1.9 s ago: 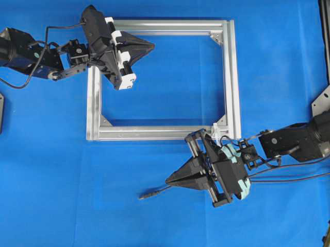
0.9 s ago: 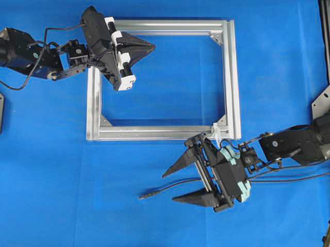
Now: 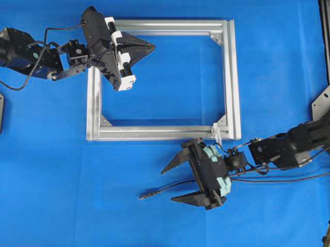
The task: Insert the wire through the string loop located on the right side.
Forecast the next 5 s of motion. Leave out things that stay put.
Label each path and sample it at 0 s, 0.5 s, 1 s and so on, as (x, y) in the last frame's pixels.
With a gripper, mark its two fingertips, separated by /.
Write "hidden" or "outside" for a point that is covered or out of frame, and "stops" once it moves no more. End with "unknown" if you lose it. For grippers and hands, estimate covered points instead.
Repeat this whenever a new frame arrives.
black wire with plug: (232, 180) (232, 180) (232, 179) (231, 179) (231, 178) (231, 178) (231, 178) (233, 177) (251, 165) (270, 153) (280, 139)
robot's right gripper: (172, 204)/(162, 171) (169, 205)/(159, 174) (165, 189)/(165, 188) (165, 189)/(165, 189) (165, 188)/(165, 187) (166, 188)/(165, 187) (166, 188)/(166, 187) (166, 188)/(166, 187) (198, 176)/(197, 175) (255, 154)/(255, 153) (262, 142)/(261, 141)

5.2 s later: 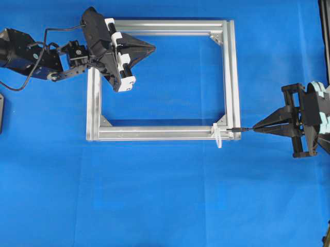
black wire with plug: (278, 129) (277, 129) (277, 129) (277, 129) (277, 129) (275, 130) (269, 132) (262, 134) stops
robot's left gripper: (153, 48)/(154, 50) (153, 48)/(154, 50) (153, 48)/(154, 50) (153, 48)/(154, 50) (153, 48)/(154, 50) (153, 48)/(154, 50) (153, 48)/(154, 50) (153, 49)/(154, 51) (157, 61)/(157, 63) (159, 135)/(159, 137) (163, 144)/(163, 146)
robot's right gripper: (257, 130)/(257, 129) (256, 129)/(256, 128) (256, 129)/(256, 128) (256, 129)/(256, 128) (256, 129)/(256, 128) (255, 130)/(255, 129) (240, 132)/(240, 131) (222, 134)/(222, 133) stops

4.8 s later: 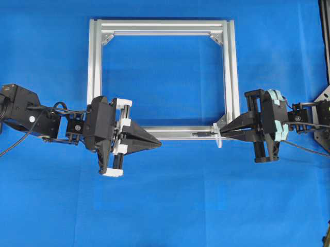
black wire with plug: (261, 134) (261, 134) (261, 134) (261, 134) (261, 134) (261, 134) (261, 134) (261, 134) (260, 134) (255, 134) (231, 138)
robot's left gripper: (158, 144)/(158, 146) (185, 142)/(185, 144) (207, 137)/(207, 139) (208, 120)/(207, 156) (206, 123)/(205, 155) (205, 123)/(204, 154) (205, 130)/(205, 143) (205, 132)/(205, 137) (205, 131)/(205, 136) (197, 131)/(197, 136) (148, 124)/(148, 129)
robot's right gripper: (221, 134)/(221, 133) (221, 134)/(221, 133) (221, 134)/(221, 133) (221, 134)/(221, 133) (221, 134)/(221, 133) (221, 134)/(221, 133) (221, 134)/(221, 133) (221, 133)/(221, 133) (223, 146)/(221, 121) (224, 151)/(221, 116) (224, 151)/(221, 117)

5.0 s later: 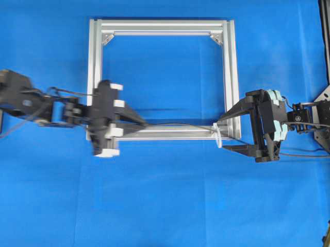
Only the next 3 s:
black wire with plug: (230, 138) (208, 137) (200, 136) stops
robot's left gripper: (146, 124)/(146, 129) (97, 122)/(97, 127) (81, 122)/(80, 127) (81, 116)/(79, 136) (80, 110)/(77, 142) (80, 106)/(75, 140) (80, 106)/(75, 140)
robot's right gripper: (224, 151)/(221, 117) (224, 152)/(221, 117) (224, 152)/(221, 117) (225, 152)/(221, 117) (227, 151)/(223, 115) (235, 148)/(230, 109) (236, 148)/(231, 109)

